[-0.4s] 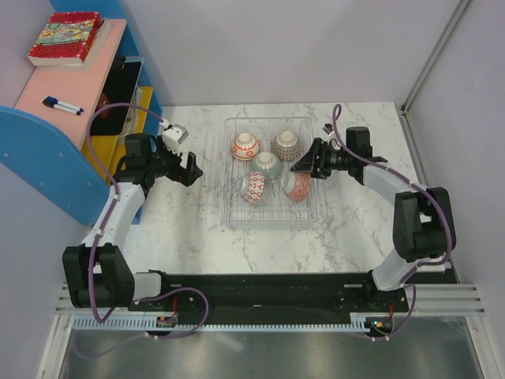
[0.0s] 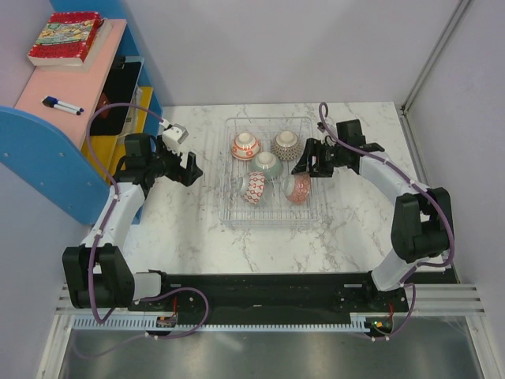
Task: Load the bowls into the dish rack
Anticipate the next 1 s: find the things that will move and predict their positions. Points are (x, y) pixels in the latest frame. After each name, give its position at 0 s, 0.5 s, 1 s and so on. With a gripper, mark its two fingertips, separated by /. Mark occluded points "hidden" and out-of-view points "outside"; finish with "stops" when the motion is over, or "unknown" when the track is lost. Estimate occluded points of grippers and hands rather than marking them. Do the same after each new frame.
robot's left gripper: (182, 160)/(202, 171) (182, 158)/(201, 170) (171, 151)/(193, 165)
robot's right gripper: (293, 172)/(306, 175) (302, 158)/(324, 155) (317, 151)/(340, 133)

